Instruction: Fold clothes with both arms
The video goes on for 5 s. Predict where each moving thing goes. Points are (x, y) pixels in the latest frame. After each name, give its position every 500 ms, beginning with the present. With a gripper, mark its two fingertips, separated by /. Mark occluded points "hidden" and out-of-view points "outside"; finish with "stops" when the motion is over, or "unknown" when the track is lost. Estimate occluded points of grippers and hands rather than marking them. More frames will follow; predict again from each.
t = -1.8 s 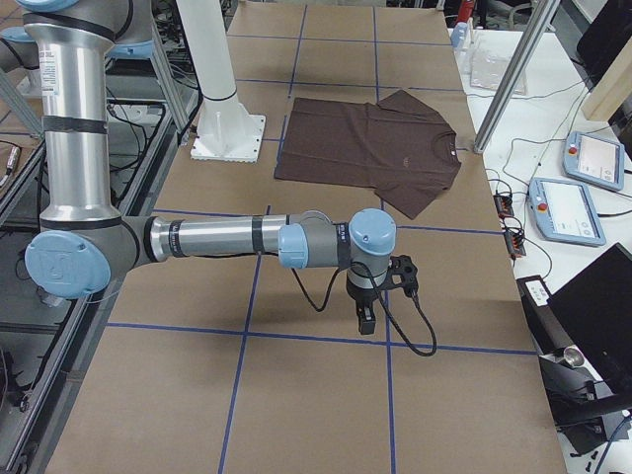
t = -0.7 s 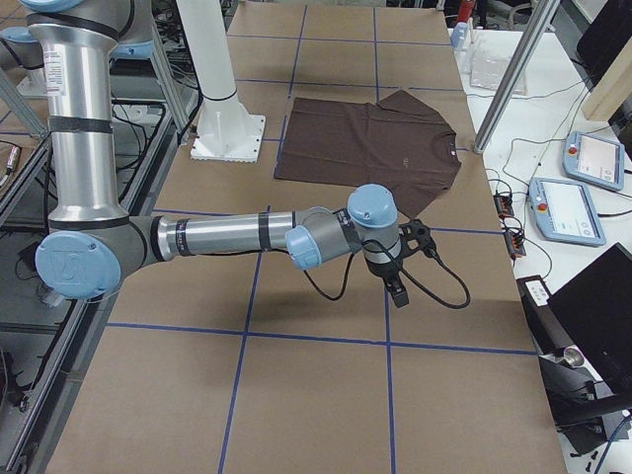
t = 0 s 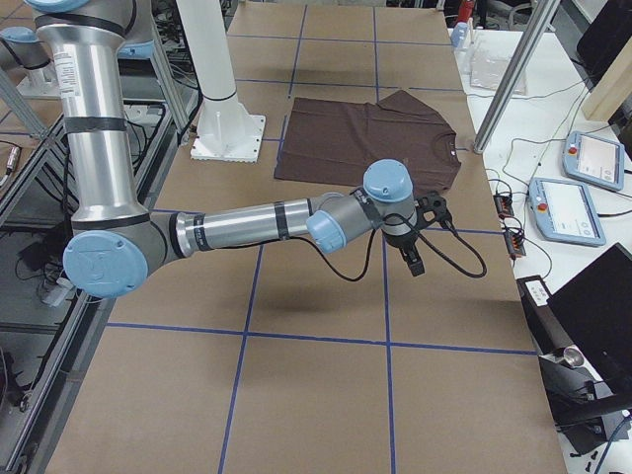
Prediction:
robot's right gripper: (401, 240)/(416, 269) (420, 183)/(429, 207) (422, 178)/(426, 197) (415, 196)/(417, 212) (413, 206)/(415, 219) (413, 209)/(415, 220) (411, 210)/(413, 220) (412, 212)/(413, 220) (416, 210)/(416, 210) (423, 180)/(423, 180) (416, 164)/(416, 164)

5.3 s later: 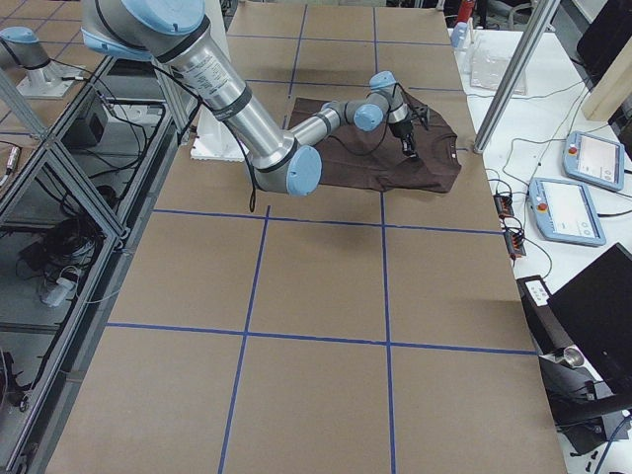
robot's left gripper: outside outside outside (397, 1)/(387, 10) (403, 35)/(399, 43) (408, 63)/(409, 71) (406, 76)/(407, 84) (403, 86)/(403, 92) (401, 89)/(402, 94) stops
robot's right gripper: (416, 160)/(416, 160) (412, 153)/(412, 156) (416, 144)/(416, 157) (427, 147)/(433, 165) (424, 158)/(431, 179) (422, 161)/(430, 183) (422, 163)/(430, 184) (422, 164)/(429, 186) stops

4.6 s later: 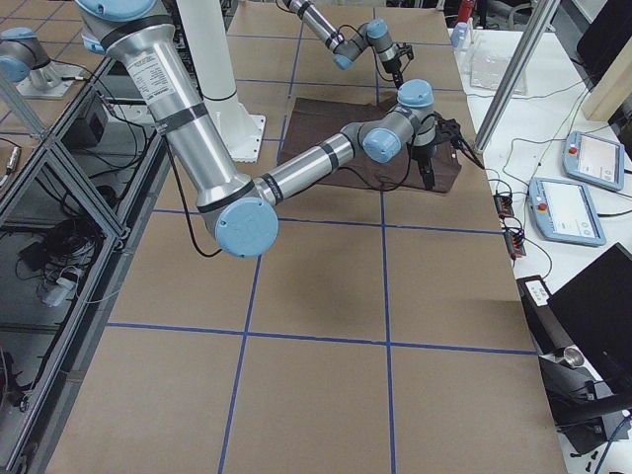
robot's left gripper: (403, 91)/(403, 97) (403, 91)/(404, 97) (403, 91)/(404, 97) (403, 92)/(404, 96) (404, 92)/(405, 95) (407, 93)/(407, 93) (409, 98)/(409, 98) (402, 113)/(402, 113) (399, 114)/(400, 118) (392, 100)/(392, 110) (363, 89)/(360, 97)
robot's right gripper: (421, 167)/(428, 188) (422, 168)/(428, 189) (422, 168)/(428, 190) (422, 168)/(429, 190) (422, 169)/(428, 190) (422, 168)/(428, 190) (421, 168)/(428, 189) (422, 168)/(428, 190) (421, 169)/(427, 191) (409, 155)/(412, 176) (353, 134)/(351, 155)

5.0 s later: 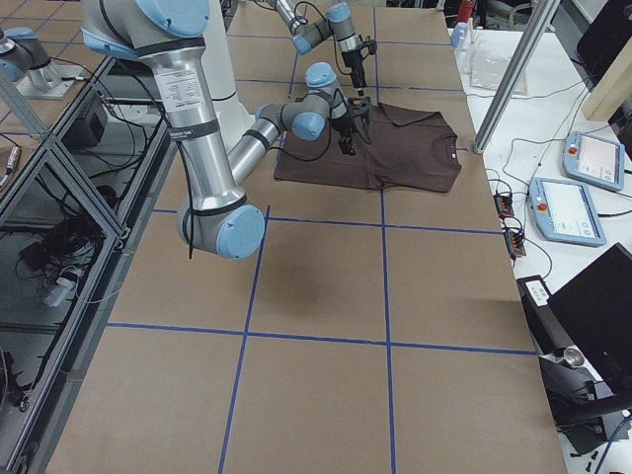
robot's left gripper: (364, 89)/(362, 97) (326, 90)/(323, 98) (305, 95)/(304, 102) (301, 98)/(299, 103) stops
robot's right gripper: (356, 134)/(354, 155) (304, 139)/(299, 159) (295, 140)/(289, 159) (294, 139)/(289, 159) (294, 139)/(289, 159) (294, 138)/(289, 158) (290, 138)/(284, 157) (287, 152)/(281, 166) (285, 161)/(280, 173) (283, 165)/(279, 177) (283, 168)/(278, 180)

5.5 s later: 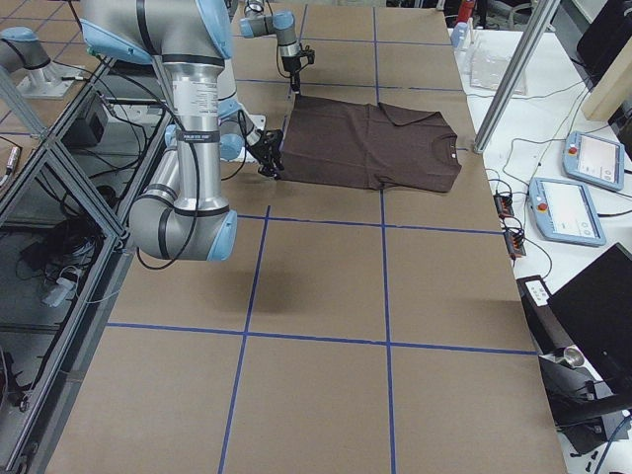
dark brown T-shirt: (368, 145) (364, 142) (359, 140) (353, 137) (346, 135) (348, 136) (354, 138) (361, 140) stops
robot's left gripper: (299, 100)/(299, 100) (298, 99)/(298, 100) (296, 93)/(296, 93) (278, 58)/(278, 58) (287, 48)/(287, 48) (341, 61)/(341, 62) (373, 72)/(373, 72) (385, 88)/(385, 88) (389, 94)/(389, 94) (390, 94)/(390, 95) (383, 87)/(381, 95)
robot's right gripper: (283, 170)/(279, 179) (282, 173)/(282, 173) (280, 157)/(280, 157) (267, 130)/(267, 130) (281, 122)/(281, 122) (320, 128)/(320, 128) (358, 145)/(358, 145) (381, 165)/(381, 166) (389, 175)/(389, 175) (392, 177)/(392, 177) (393, 169)/(390, 178)

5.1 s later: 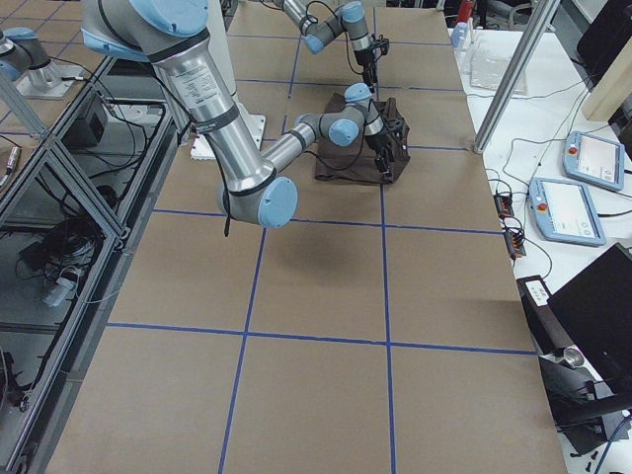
dark brown T-shirt: (362, 140) (362, 140) (362, 140) (363, 138) (365, 133) (367, 128) (375, 123) (386, 119) (391, 117) stops
robot's left gripper: (375, 85)/(373, 94) (343, 86)/(340, 95) (335, 93)/(333, 100) (331, 99)/(331, 102) (331, 100)/(331, 100) (352, 87)/(352, 87) (396, 82)/(396, 82) (424, 81)/(424, 81) (414, 73)/(411, 80) (407, 68)/(403, 77) (406, 68)/(402, 77)
robot's right gripper: (392, 164)/(390, 176) (390, 156)/(388, 172) (391, 155)/(388, 172) (391, 156)/(388, 172) (390, 156)/(388, 173) (390, 159)/(388, 175) (390, 158)/(388, 175) (389, 153)/(387, 170) (389, 140)/(384, 157) (385, 138)/(380, 148) (380, 141)/(376, 149)

